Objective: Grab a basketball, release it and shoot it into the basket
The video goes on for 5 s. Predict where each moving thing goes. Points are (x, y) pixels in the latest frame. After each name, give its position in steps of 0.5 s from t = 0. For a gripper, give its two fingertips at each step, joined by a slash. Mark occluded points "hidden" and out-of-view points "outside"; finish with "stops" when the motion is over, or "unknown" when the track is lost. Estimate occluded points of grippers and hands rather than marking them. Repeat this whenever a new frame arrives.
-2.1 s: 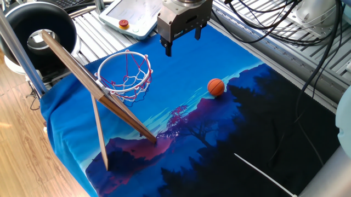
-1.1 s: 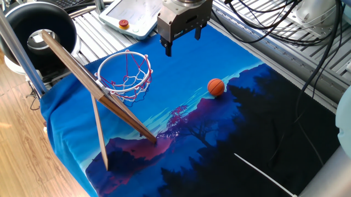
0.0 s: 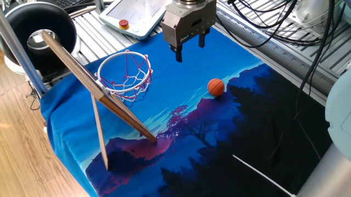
gripper: (192, 55)/(193, 54) (193, 55)/(194, 54) (193, 56)/(195, 55) (193, 56)/(194, 55) (192, 57)/(194, 56) (190, 61)/(192, 60) (190, 65)/(191, 64) (193, 67)/(195, 66) (196, 69)/(197, 68) (195, 71)/(196, 70) (208, 75)/(209, 74)

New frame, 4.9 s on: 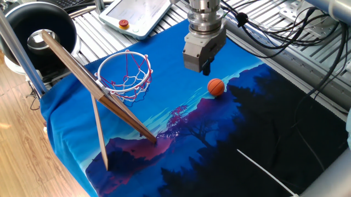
gripper: (207, 75)/(208, 73) (204, 77)/(206, 76) (210, 76)/(212, 75) (207, 82)/(212, 65) (216, 84)/(217, 66) (212, 93)/(214, 76) (212, 95)/(215, 81) (214, 94)/(216, 84) (212, 94)/(214, 87) (213, 92)/(214, 89) (214, 91)/(214, 90)

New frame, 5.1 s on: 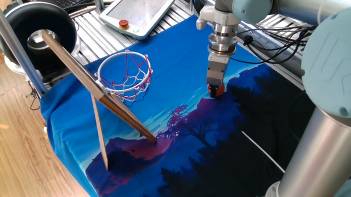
gripper: (213, 94)/(215, 87) (212, 91)/(214, 88) (214, 89)/(214, 88) (214, 86)/(215, 85) (208, 91)/(214, 81) (210, 92)/(216, 82) (212, 91)/(218, 81) (214, 89)/(219, 82) stops

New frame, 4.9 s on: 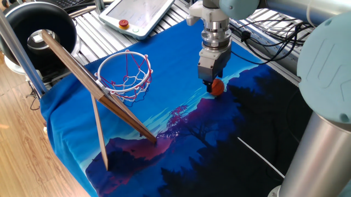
gripper: (215, 85)/(216, 84) (211, 88)/(214, 84) (212, 85)/(213, 84) (207, 90)/(216, 79) (211, 83)/(212, 82) (212, 80)/(212, 79) (208, 80)/(214, 73) (206, 79)/(214, 69) (205, 84)/(214, 70) (208, 87)/(214, 77) (209, 91)/(215, 81)

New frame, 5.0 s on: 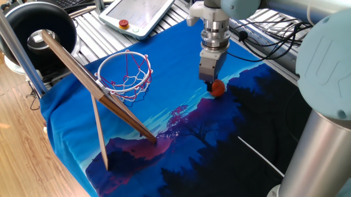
gripper: (209, 91)/(215, 80) (209, 93)/(214, 82) (211, 97)/(219, 83) (213, 98)/(221, 85) (211, 97)/(217, 87) (211, 99)/(218, 88) (212, 99)/(218, 89) (215, 100)/(221, 90) (217, 99)/(221, 92) (219, 96)/(220, 95) (218, 95)/(219, 94)

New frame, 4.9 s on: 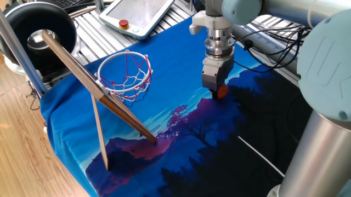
small orange basketball: (219, 90) (213, 78) (208, 60) (197, 46) (183, 45) (178, 46) (180, 47) (185, 44) (189, 42) (183, 40) (166, 37)
gripper: (218, 95)/(219, 94) (214, 87)/(215, 87) (205, 61)/(206, 60) (195, 50)/(196, 49) (180, 51)/(181, 50) (176, 53)/(178, 52) (180, 53)/(181, 52) (188, 50)/(189, 50) (189, 47)/(190, 46) (181, 44)/(182, 44) (164, 42)/(165, 41)

